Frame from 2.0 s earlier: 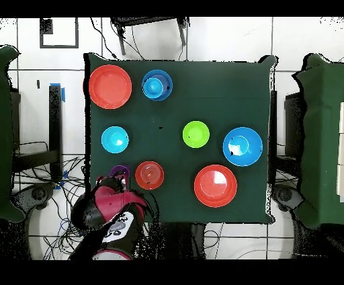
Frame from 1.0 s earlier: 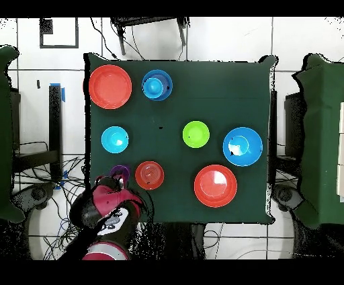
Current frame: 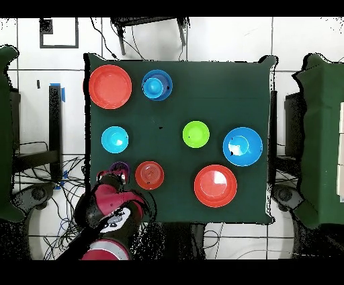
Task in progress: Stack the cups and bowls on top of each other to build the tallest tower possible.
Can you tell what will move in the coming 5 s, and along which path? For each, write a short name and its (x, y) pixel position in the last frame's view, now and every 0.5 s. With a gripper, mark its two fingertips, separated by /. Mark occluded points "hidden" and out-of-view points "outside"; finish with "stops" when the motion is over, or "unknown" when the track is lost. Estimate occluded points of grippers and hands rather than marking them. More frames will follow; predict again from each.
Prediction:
purple cup: (120, 171) (119, 166) (119, 164) (119, 166) (120, 169) stops
gripper: (118, 164)/(122, 163) (115, 162)/(125, 162) (115, 162)/(125, 161) (114, 159)/(123, 159) (109, 154)/(119, 153) (107, 149)/(117, 149) (116, 151)/(127, 151) (117, 157)/(127, 157) (116, 157)/(126, 157) (116, 158)/(126, 158) (113, 163)/(123, 163)

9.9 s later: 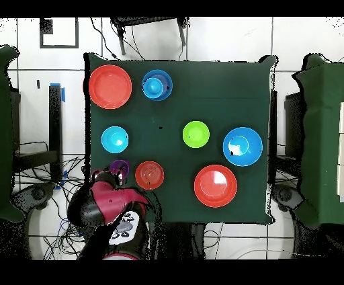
gripper: (111, 165)/(121, 165) (112, 168)/(122, 168) (106, 170)/(116, 169) (106, 171)/(116, 170) (108, 168)/(118, 167) (110, 162)/(120, 162) (114, 156)/(125, 157) (111, 159)/(122, 160) (107, 161)/(118, 162) (119, 138)/(131, 140) (134, 113)/(146, 116)

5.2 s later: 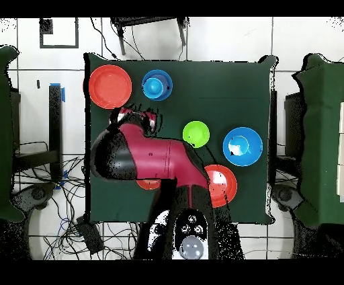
gripper: (136, 103)/(149, 106) (143, 91)/(155, 94) (171, 91)/(182, 95) (187, 93)/(198, 96) (180, 93)/(191, 96) (175, 101)/(186, 103) (174, 123)/(185, 124) (172, 128)/(182, 129) (167, 126)/(178, 127) (169, 125)/(179, 126) (167, 129)/(177, 130)

